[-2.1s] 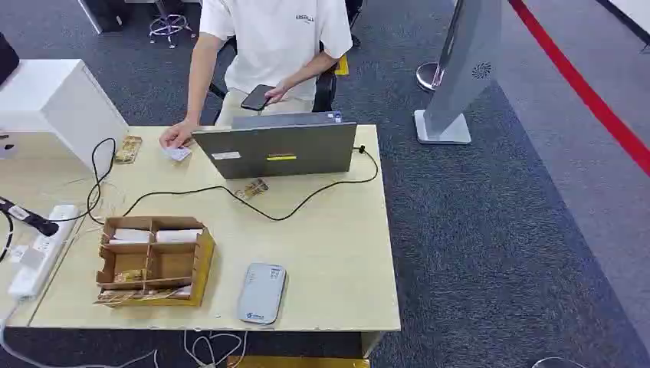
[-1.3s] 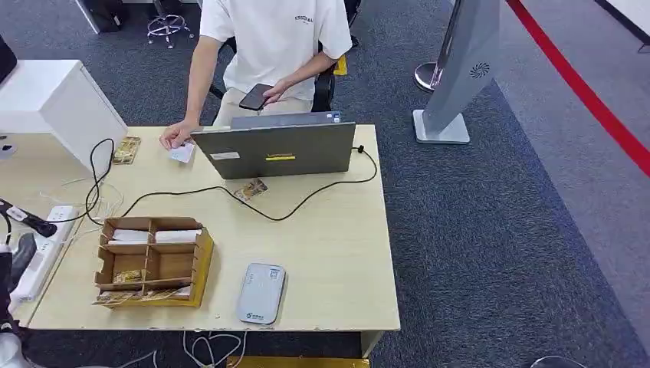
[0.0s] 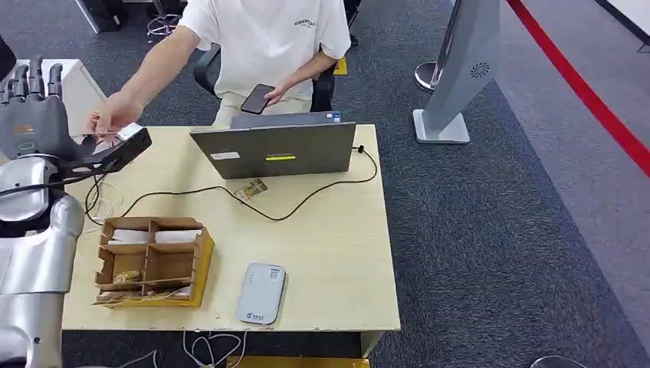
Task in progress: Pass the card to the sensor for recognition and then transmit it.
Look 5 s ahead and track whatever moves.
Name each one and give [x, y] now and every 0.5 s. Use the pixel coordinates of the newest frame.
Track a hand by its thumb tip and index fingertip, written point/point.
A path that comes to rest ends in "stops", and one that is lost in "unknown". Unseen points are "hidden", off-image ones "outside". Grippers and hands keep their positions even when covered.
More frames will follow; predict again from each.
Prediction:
white ID card: [100, 134] [89, 116] [86, 112] [173, 141] [198, 168] [223, 194] [249, 221] [269, 256] [267, 266] [255, 267] [262, 279]
robot hand: [91, 139]/[57, 65] [77, 119]/[67, 99] [78, 116]/[69, 97] [164, 148]/[159, 131] [189, 175]/[185, 159] [214, 201]/[211, 186] [239, 228]/[237, 213] [266, 262]/[266, 246] [264, 270]/[264, 254] [252, 272]/[252, 256] [258, 285]/[258, 268]
human hand on the left: [101, 132]/[88, 133] [85, 113]/[77, 106] [167, 84]/[156, 82] [222, 126]/[212, 127] [221, 126]/[211, 127] stops

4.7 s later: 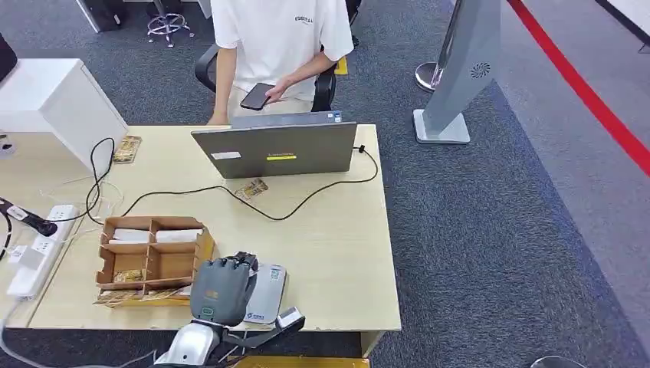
white ID card: [255, 270] [267, 285] [251, 247] [235, 210] [177, 151] [119, 108] [111, 112] [133, 122] [183, 118] hidden hidden
robot hand: [253, 277]/[253, 259] [261, 291]/[261, 274] [242, 254]/[241, 239] [223, 218]/[221, 203] [165, 159]/[161, 142] [109, 115]/[103, 96] [101, 117]/[96, 98] [124, 134]/[117, 95] [165, 169]/[154, 101] [187, 215]/[179, 152] [197, 294]/[199, 233]
human hand on the left: [218, 127]/[207, 128] [217, 127]/[206, 127] [217, 127]/[206, 127] [217, 127]/[205, 127] [214, 126]/[198, 125] [173, 119]/[156, 111] [116, 112]/[104, 101] [140, 121]/[126, 119] [192, 123]/[177, 122] [231, 107]/[223, 111] [211, 120]/[199, 126]

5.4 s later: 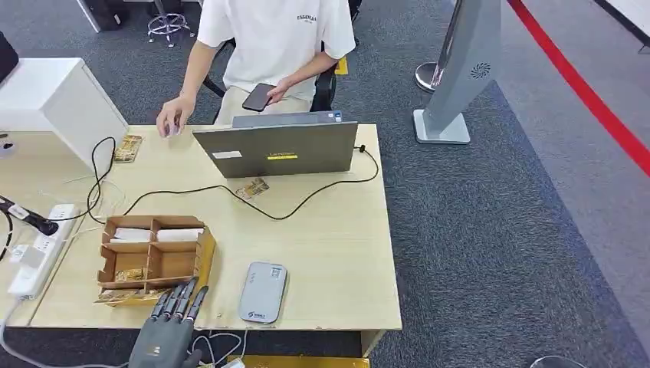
white ID card: [173, 130] [166, 145] stops
robot hand: [198, 352]/[205, 288] [192, 348]/[194, 286] [186, 338]/[182, 279] [170, 329]/[157, 270] [157, 329]/[142, 270] [155, 325]/[138, 268] [152, 322]/[135, 267] [152, 318]/[134, 264] [159, 311]/[142, 256] [166, 304]/[150, 249] [170, 306]/[158, 249]
human hand on the left: [180, 129]/[164, 135] [176, 143]/[162, 151] stops

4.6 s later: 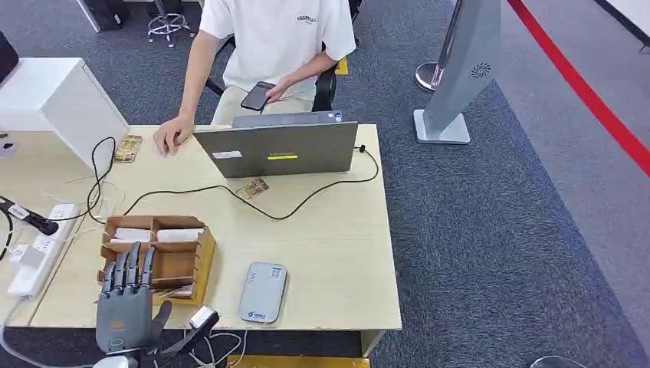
robot hand: [168, 303]/[151, 247] [171, 307]/[159, 250] [174, 308]/[163, 250] [175, 309]/[165, 249] [174, 311]/[164, 251] [173, 314]/[162, 254] [170, 315]/[159, 255] [165, 315]/[152, 255] stops

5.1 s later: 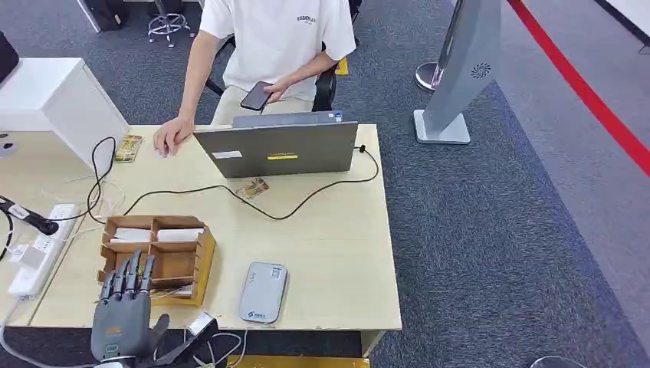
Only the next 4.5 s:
gold patterned card: [158, 295] [162, 294] [162, 296] [151, 293] [124, 253] [93, 191] [61, 128] [144, 140] [195, 149] [196, 150]
robot hand: [165, 316]/[151, 256] [160, 306]/[152, 282] [157, 303]/[152, 287] [144, 298]/[139, 281] [116, 257]/[111, 239] [84, 195]/[77, 175] [51, 132]/[43, 111] [59, 152]/[43, 101] [51, 190]/[31, 120] [31, 228]/[11, 159]
human hand on the left: [176, 144]/[164, 155] [176, 144]/[164, 155] [176, 144]/[164, 155] [176, 144]/[163, 155] [153, 142]/[138, 146] [114, 137]/[98, 131] [76, 133]/[58, 117] [150, 134]/[140, 134] [196, 123]/[187, 128] [198, 106]/[183, 105]

